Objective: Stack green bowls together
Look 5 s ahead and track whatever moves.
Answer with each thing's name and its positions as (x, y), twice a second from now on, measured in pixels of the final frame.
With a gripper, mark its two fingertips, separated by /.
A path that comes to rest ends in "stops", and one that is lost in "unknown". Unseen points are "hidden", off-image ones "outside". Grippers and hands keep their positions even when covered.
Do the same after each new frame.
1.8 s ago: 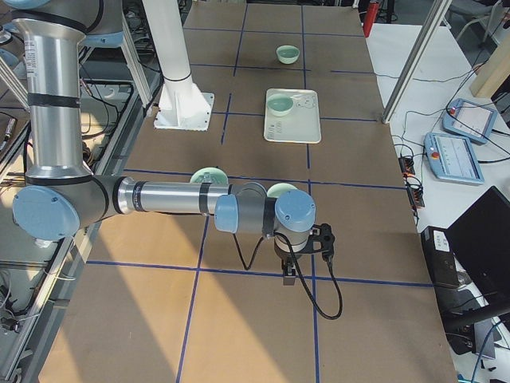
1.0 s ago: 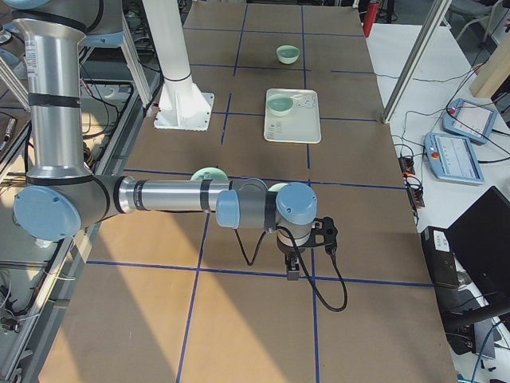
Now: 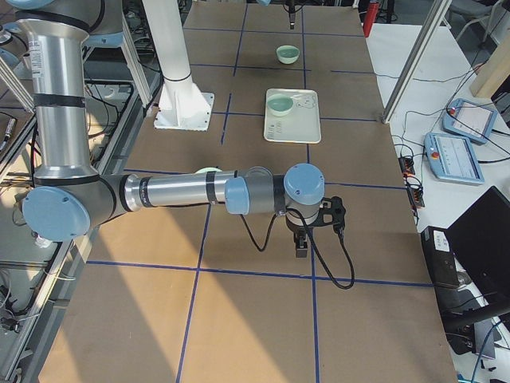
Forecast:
light green bowl: (288, 54) (288, 54) (287, 54) (285, 52) (289, 49) (297, 45) (305, 42) (307, 42) (300, 58) (291, 75) (283, 92)
robot's left gripper: (291, 23)/(292, 29) (288, 35)/(289, 42) (284, 47)/(285, 53) (284, 51)/(284, 52) (285, 43)/(286, 44) (294, 40)/(295, 40) (299, 39)/(299, 39) (301, 39)/(301, 39) (296, 51)/(297, 51) (282, 76)/(283, 76) (278, 88)/(278, 88)
robot's right gripper: (298, 222)/(300, 251) (300, 215)/(301, 243) (300, 212)/(301, 239) (300, 205)/(301, 231) (297, 198)/(297, 222) (293, 199)/(293, 220) (287, 206)/(287, 225) (286, 212)/(286, 219) (286, 209)/(286, 210) (295, 199)/(295, 199) (298, 195)/(298, 196)

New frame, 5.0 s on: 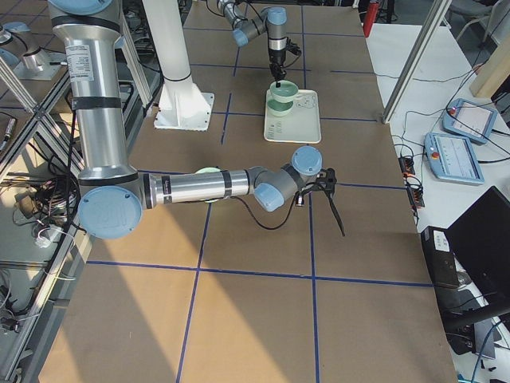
light green bowl: (284, 91) (280, 102) stops
light green bowl: hidden hidden hidden (307, 131) (300, 119) (288, 99) (282, 94) (281, 99) stops
robot's left gripper: (278, 87)/(278, 87) (275, 92)/(276, 92) (275, 87)/(280, 91) (288, 65)/(294, 71) (298, 44)/(301, 51) (302, 34)/(304, 41) (303, 33)/(304, 40) (303, 32)/(304, 40) (303, 33)/(304, 40) (303, 30)/(304, 37) (305, 17)/(304, 24)
robot's right gripper: (298, 195)/(298, 196) (300, 193)/(300, 194) (303, 187)/(303, 188) (308, 153)/(308, 154) (297, 120)/(297, 121) (284, 101)/(284, 102) (278, 102)/(278, 103) (279, 104)/(279, 104) (282, 99)/(280, 109) (285, 99)/(285, 113) (290, 117)/(292, 134)

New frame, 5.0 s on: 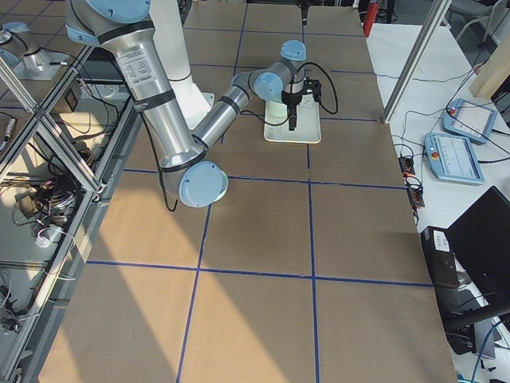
robot's left gripper: (305, 18)/(304, 26) (304, 5)/(302, 12) outside/(298, 6) outside/(294, 3) outside/(290, 1) stops
robot's right gripper: (289, 114)/(291, 130) (295, 158)/(300, 178) (288, 204)/(294, 228) (281, 227)/(286, 254) (281, 236)/(285, 263) (281, 242)/(283, 270) (285, 246)/(285, 275) stops

